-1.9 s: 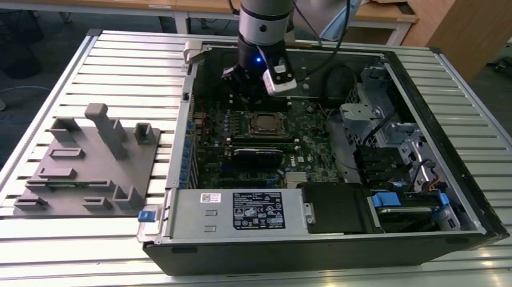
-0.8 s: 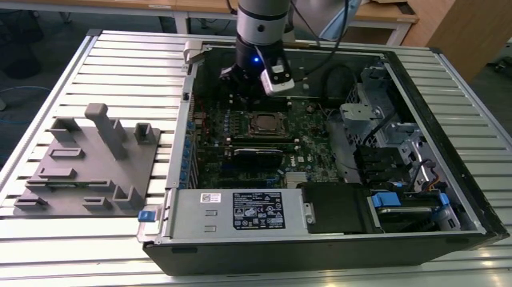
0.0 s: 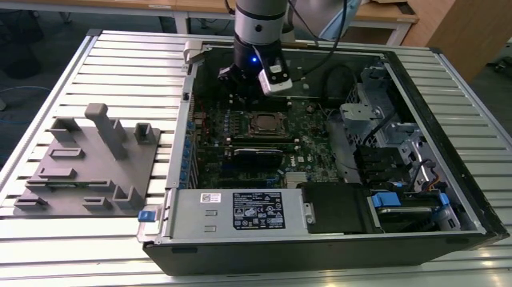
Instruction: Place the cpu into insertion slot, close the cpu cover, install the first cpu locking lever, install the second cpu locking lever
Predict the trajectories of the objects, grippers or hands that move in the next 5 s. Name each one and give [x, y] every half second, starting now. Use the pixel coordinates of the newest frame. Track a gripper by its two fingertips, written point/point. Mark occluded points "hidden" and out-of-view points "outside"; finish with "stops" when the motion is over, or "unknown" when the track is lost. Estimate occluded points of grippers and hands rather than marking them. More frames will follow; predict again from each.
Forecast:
gripper: [249, 115]/[249, 115] [248, 115]/[248, 115] [248, 115]/[248, 115] [247, 115]/[247, 115] [245, 115]/[245, 115] [244, 115]/[244, 115] [242, 115]/[242, 115] [240, 115]/[240, 115] stops

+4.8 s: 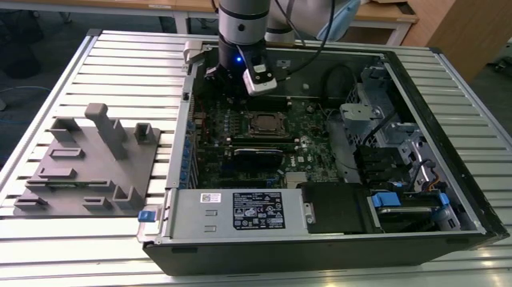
gripper: [237, 115]/[237, 115] [236, 114]/[236, 114] [235, 111]/[235, 111] [234, 107]/[234, 107] [233, 106]/[233, 106] [232, 103]/[232, 103] [232, 101]/[232, 101] [234, 101]/[234, 101] [237, 101]/[237, 101] [240, 101]/[240, 101] [245, 101]/[245, 101]

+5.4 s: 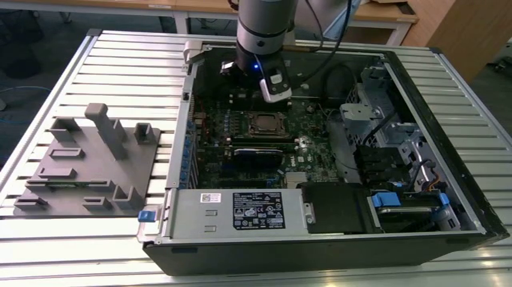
gripper: [250, 102]/[250, 102] [252, 102]/[252, 102] [252, 102]/[252, 102] [252, 105]/[252, 105] [252, 105]/[252, 105] [253, 105]/[253, 105] [255, 106]/[255, 106] [257, 106]/[257, 106] stops

